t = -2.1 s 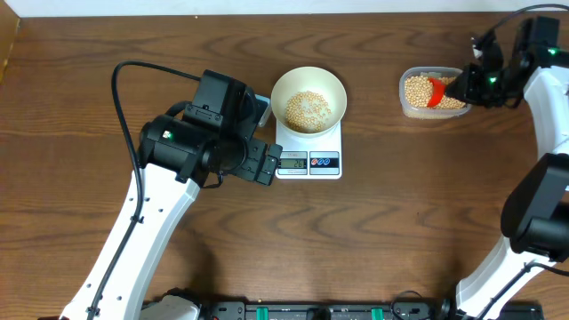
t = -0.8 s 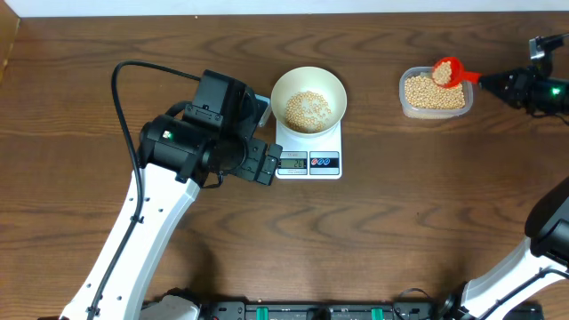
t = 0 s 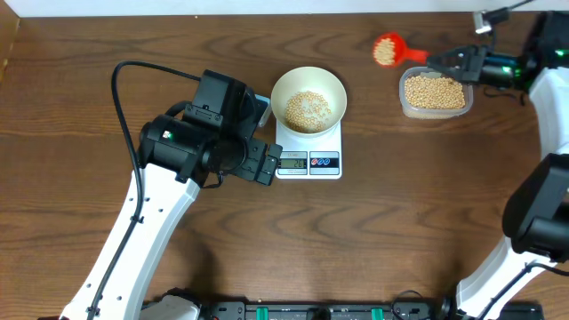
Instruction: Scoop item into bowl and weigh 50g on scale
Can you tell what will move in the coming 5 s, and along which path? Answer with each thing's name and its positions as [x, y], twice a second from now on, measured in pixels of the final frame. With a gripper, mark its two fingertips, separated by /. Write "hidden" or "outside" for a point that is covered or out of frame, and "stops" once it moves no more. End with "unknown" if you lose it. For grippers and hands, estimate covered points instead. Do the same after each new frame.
red measuring scoop: [397, 51] [348, 60] [323, 83] [311, 96] [312, 92] [313, 83] [309, 75] [310, 75] [316, 71] [359, 52] [430, 56]
robot's right gripper: [426, 59]/[426, 59] [378, 64]/[378, 64] [345, 84]/[345, 84] [334, 96]/[334, 96] [334, 93]/[334, 93] [329, 85]/[329, 85] [325, 80]/[325, 80] [326, 80]/[326, 80] [333, 75]/[333, 75] [385, 54]/[385, 54] [468, 68]/[468, 68]

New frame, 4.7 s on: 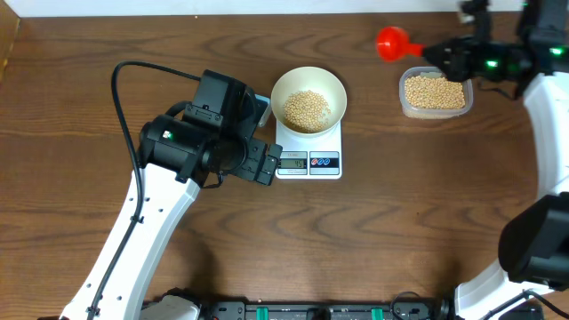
red measuring scoop: [398, 44] [452, 63] [450, 70] [457, 54] [461, 49] [450, 53] [451, 83] [451, 85] [445, 87] [440, 86] [440, 82]
robot's right gripper: [425, 52]/[425, 52] [476, 71]/[476, 71] [475, 77]/[475, 77] [481, 63]/[481, 63] [484, 57]/[484, 57] [472, 62]/[472, 62] [466, 85]/[466, 85] [458, 90]/[458, 90] [459, 86]/[459, 86] [444, 89]/[444, 89] [449, 84]/[449, 84]

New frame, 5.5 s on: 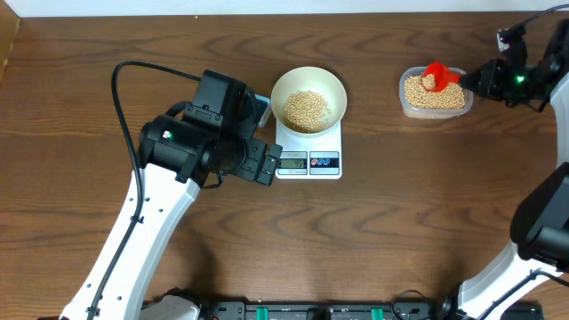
red measuring scoop: [440, 77] [424, 58] [395, 52] [345, 66] [321, 81] [315, 85] [310, 88] [309, 88] [307, 84] stops
robot's right gripper: [461, 80]/[461, 80] [452, 64]/[452, 64] [422, 54]/[422, 54] [369, 67]/[369, 67] [343, 83]/[343, 83] [334, 86]/[334, 86] [324, 91]/[324, 91] [323, 91]/[323, 91] [324, 81]/[324, 81] [323, 87]/[323, 87] [322, 87]/[322, 87]

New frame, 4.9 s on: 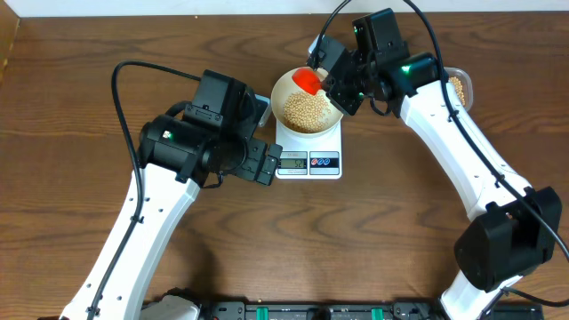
red measuring scoop: [309, 82] [310, 78] [311, 81] [313, 85] [313, 89] [311, 92] [309, 95] [304, 98] [301, 102] [308, 92] [308, 86]
robot's right gripper: [324, 87]/[324, 87] [327, 82]/[327, 82] [328, 85]/[328, 85] [327, 90]/[327, 90] [325, 92]/[325, 92] [324, 94]/[324, 94] [320, 99]/[320, 99] [314, 103]/[314, 103] [312, 106]/[312, 106] [324, 92]/[324, 92] [327, 84]/[327, 84]

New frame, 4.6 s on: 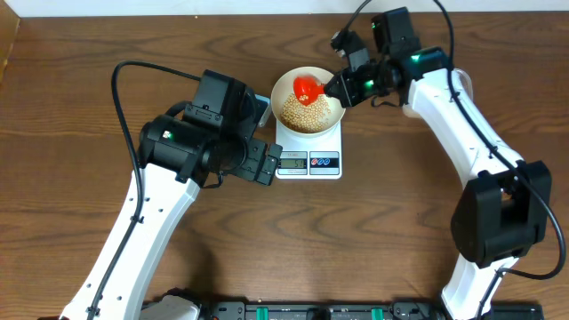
red measuring scoop: [310, 90] [307, 85] [307, 82] [331, 70] [386, 61] [441, 77] [433, 70] [420, 61] [381, 43] [320, 65] [316, 86]
robot's right gripper: [326, 90]/[326, 90] [327, 83]/[327, 83] [333, 80]/[333, 80] [339, 76]/[339, 76] [435, 72]/[435, 72] [465, 81]/[465, 81] [433, 85]/[433, 85] [441, 73]/[441, 73] [393, 44]/[393, 44] [335, 70]/[335, 70] [328, 91]/[328, 91]

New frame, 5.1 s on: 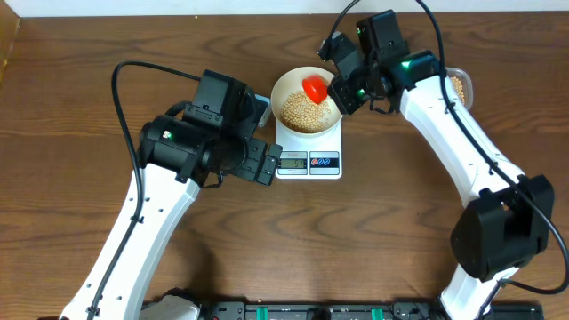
red measuring scoop: [317, 89] [322, 89] [318, 91] [312, 96] [306, 101] [307, 96] [316, 82] [354, 74] [411, 76] [437, 77] [440, 78]
robot's right gripper: [330, 92]/[330, 92] [334, 93]/[334, 93] [329, 95]/[329, 95] [320, 101]/[320, 101] [315, 105]/[315, 105] [323, 96]/[323, 96] [335, 84]/[335, 84] [355, 70]/[355, 70] [437, 71]/[437, 71] [468, 87]/[468, 87] [449, 77]/[449, 77]

